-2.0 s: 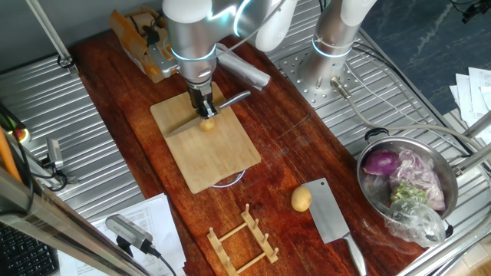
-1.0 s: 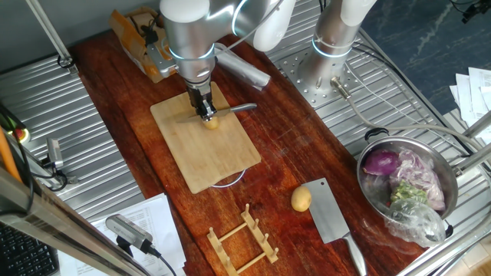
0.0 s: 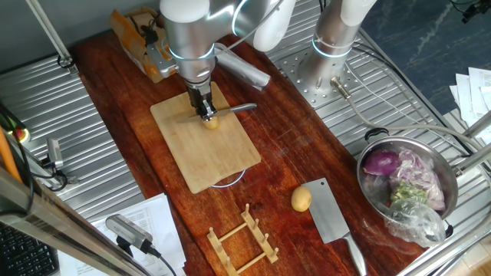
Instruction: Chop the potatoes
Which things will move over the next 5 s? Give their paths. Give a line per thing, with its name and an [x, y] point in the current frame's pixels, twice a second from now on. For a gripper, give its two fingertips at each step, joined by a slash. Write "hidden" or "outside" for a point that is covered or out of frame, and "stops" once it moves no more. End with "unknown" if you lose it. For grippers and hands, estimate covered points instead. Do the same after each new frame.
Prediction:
gripper: [204, 120]/[202, 117] [204, 120]/[202, 117] [204, 120]/[202, 116] [208, 117]/[202, 108] [212, 115]/[206, 106] [215, 117]/[209, 108] [214, 115]/[213, 113] [214, 113]/[214, 113] [216, 116]/[213, 112] stops

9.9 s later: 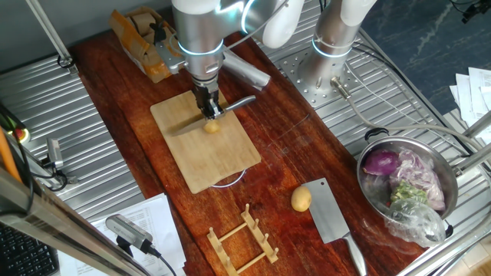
gripper: [209, 120]/[209, 120] [209, 120]/[208, 120] [210, 124]/[208, 121] [211, 122]/[208, 117] [211, 118]/[208, 114] [213, 113]/[209, 109] [212, 114]/[209, 109] [216, 117]/[209, 108] [218, 118]/[213, 110] [217, 119]/[213, 114] [216, 120]/[214, 116]

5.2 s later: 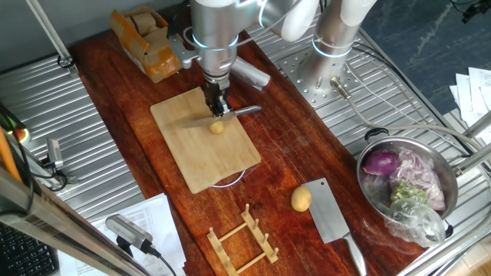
gripper: [216, 118]/[216, 118] [215, 118]/[215, 118] [213, 118]/[213, 118] [212, 122]/[212, 122] [210, 124]/[210, 124] [208, 127]/[208, 127] [208, 126]/[208, 126] [208, 129]/[208, 129] [209, 128]/[209, 128] stops

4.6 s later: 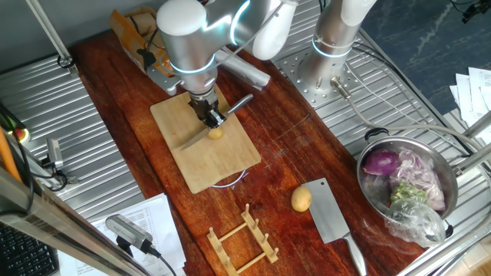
gripper: [211, 128]/[211, 128] [212, 128]/[211, 128] [212, 128]/[211, 128] [212, 128]/[211, 128] [213, 130]/[211, 128] [214, 130]/[210, 127] [215, 130]/[210, 126] [218, 126]/[214, 122] [221, 123]/[217, 120] [223, 121]/[219, 117] [227, 120]/[221, 115]

